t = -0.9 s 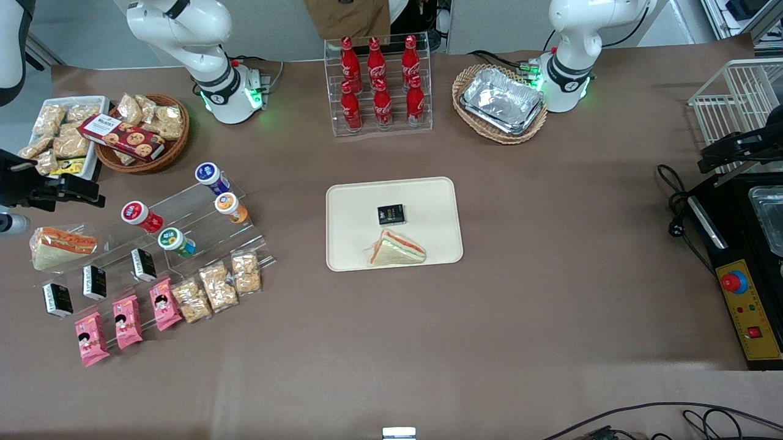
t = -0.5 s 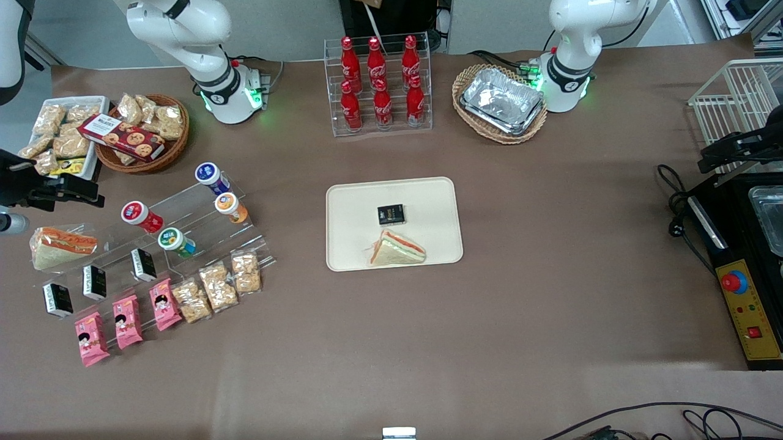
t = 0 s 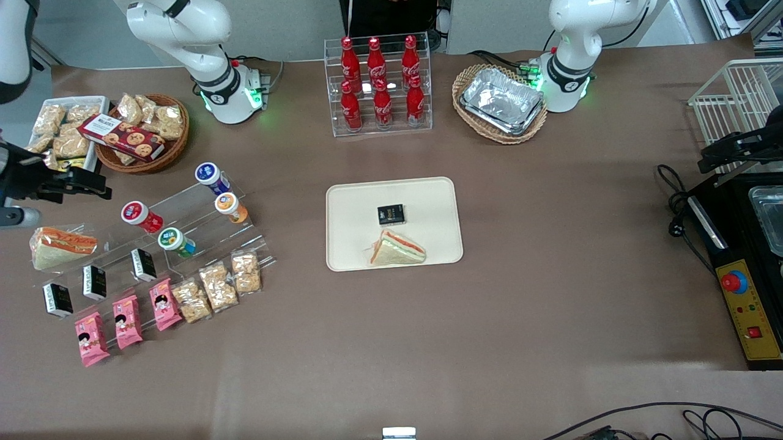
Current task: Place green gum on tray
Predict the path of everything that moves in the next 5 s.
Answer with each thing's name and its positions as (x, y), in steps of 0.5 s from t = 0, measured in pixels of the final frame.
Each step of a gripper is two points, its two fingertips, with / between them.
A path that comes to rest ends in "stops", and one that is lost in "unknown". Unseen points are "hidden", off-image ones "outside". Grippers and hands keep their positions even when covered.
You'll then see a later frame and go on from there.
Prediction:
green gum bottle with white lid: (177, 242) (177, 242) (177, 242) (177, 242) (177, 242) (173, 244) (141, 233) (119, 202) (185, 201) (260, 203) (334, 205)
gripper: (66, 199)/(110, 195) (105, 219)/(144, 212) (128, 233)/(165, 221) (147, 240)/(181, 228) (158, 246)/(190, 235) (162, 247)/(183, 239) (128, 235)/(150, 226) (100, 201)/(125, 192) (188, 174)/(214, 169) (282, 190)/(305, 188) (334, 198)/(354, 197)

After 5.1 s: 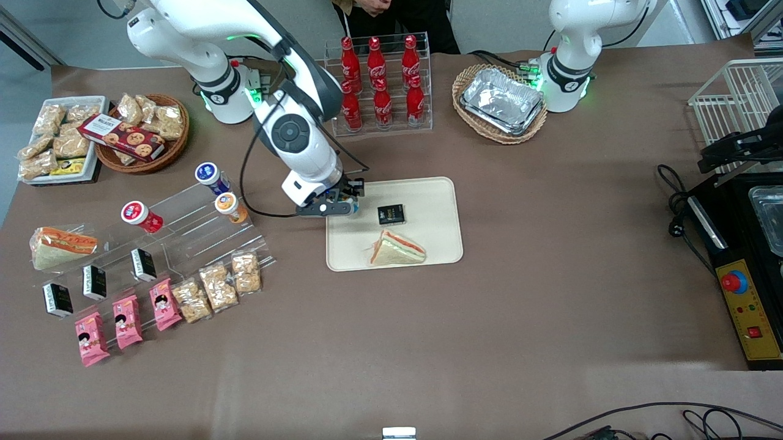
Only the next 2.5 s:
gripper: (337, 199)/(357, 198) (340, 204)/(358, 204) (337, 205)/(360, 204) (315, 216)/(346, 216) (233, 225)/(266, 222) (150, 222)/(185, 217)

